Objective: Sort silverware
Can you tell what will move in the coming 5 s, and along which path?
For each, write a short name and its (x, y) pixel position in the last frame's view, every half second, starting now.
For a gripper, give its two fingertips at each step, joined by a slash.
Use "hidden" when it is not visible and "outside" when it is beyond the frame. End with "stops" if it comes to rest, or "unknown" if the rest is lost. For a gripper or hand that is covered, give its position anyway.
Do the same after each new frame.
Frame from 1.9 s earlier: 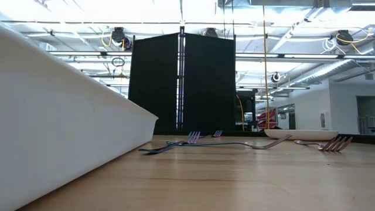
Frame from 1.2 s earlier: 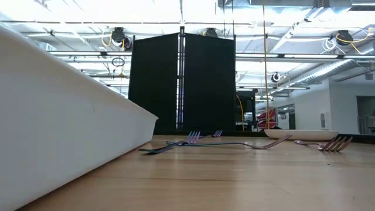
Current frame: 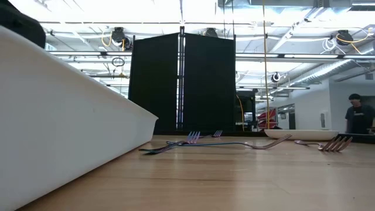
iridescent fork: (230, 143) (230, 143) (230, 143) (230, 143) (230, 143) (230, 143) (230, 143) (230, 143) (238, 139) (249, 115) (219, 78)
robot's left gripper: outside outside outside (55, 24)/(69, 19) (197, 38)/(199, 32) (242, 91)/(241, 89) (244, 109)/(243, 109) (236, 139)/(236, 140) (241, 138)/(241, 138) (272, 107)/(272, 107) (239, 67)/(239, 67)
robot's right gripper: outside outside outside outside outside/(256, 5) outside/(300, 7) outside outside/(312, 0) outside/(312, 0) outside outside

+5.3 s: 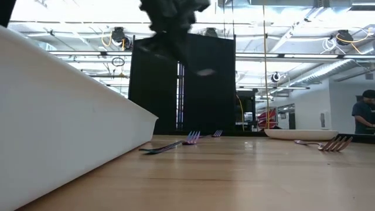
iridescent fork: (178, 62) (90, 35) (50, 34) hidden hidden hidden hidden hidden hidden hidden hidden
robot's left gripper: (193, 61)/(193, 61) (113, 40)/(113, 40) (26, 41)/(26, 41) outside outside outside outside (36, 27)/(40, 19) (141, 48)/(145, 45) (158, 54)/(162, 51) (150, 79)/(154, 77)

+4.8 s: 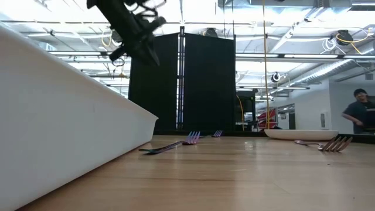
robot's left gripper: (157, 63)/(161, 61) (123, 92)/(127, 91) (99, 114)/(103, 114) (95, 122)/(99, 123) (85, 132)/(89, 132) (87, 135)/(89, 135) (93, 129)/(93, 129) (110, 101)/(110, 101) (97, 62)/(97, 62) (26, 35)/(26, 35) outside

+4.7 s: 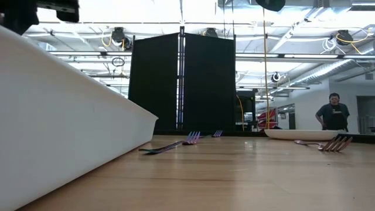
robot's left gripper: (13, 44)/(12, 44) outside outside outside outside outside outside outside (147, 8)/(143, 9) outside outside

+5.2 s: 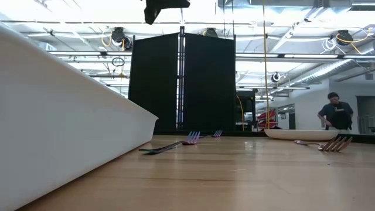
iridescent fork: hidden hidden hidden hidden hidden hidden (313, 20) hidden hidden (227, 4) (226, 5)
robot's left gripper: outside outside (191, 4)/outside (188, 9)/(190, 4) (189, 7)/(191, 1) outside outside outside outside outside (211, 2)/outside
robot's right gripper: outside outside outside outside outside outside (301, 18)/(301, 18) outside outside outside (222, 2)/(222, 2)

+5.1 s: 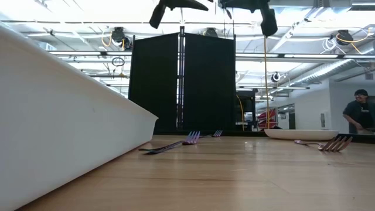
iridescent fork: (226, 6) (227, 11) (227, 15) (226, 18) (224, 21) (210, 28) (145, 22) (77, 14) (46, 8) hidden hidden
robot's left gripper: (211, 3)/outside (222, 12)/(226, 5) (226, 18)/(229, 11) (225, 24)/(229, 18) (226, 28)/(229, 24) (223, 31)/(223, 31) (162, 20)/(162, 20) (74, 12)/(74, 12) outside outside outside
robot's right gripper: (222, 3)/(222, 3) (224, 12)/(224, 12) (224, 17)/(224, 17) (224, 19)/(224, 19) (224, 21)/(224, 21) (226, 7)/(229, 14) outside outside/(244, 16) outside/(233, 0) outside outside

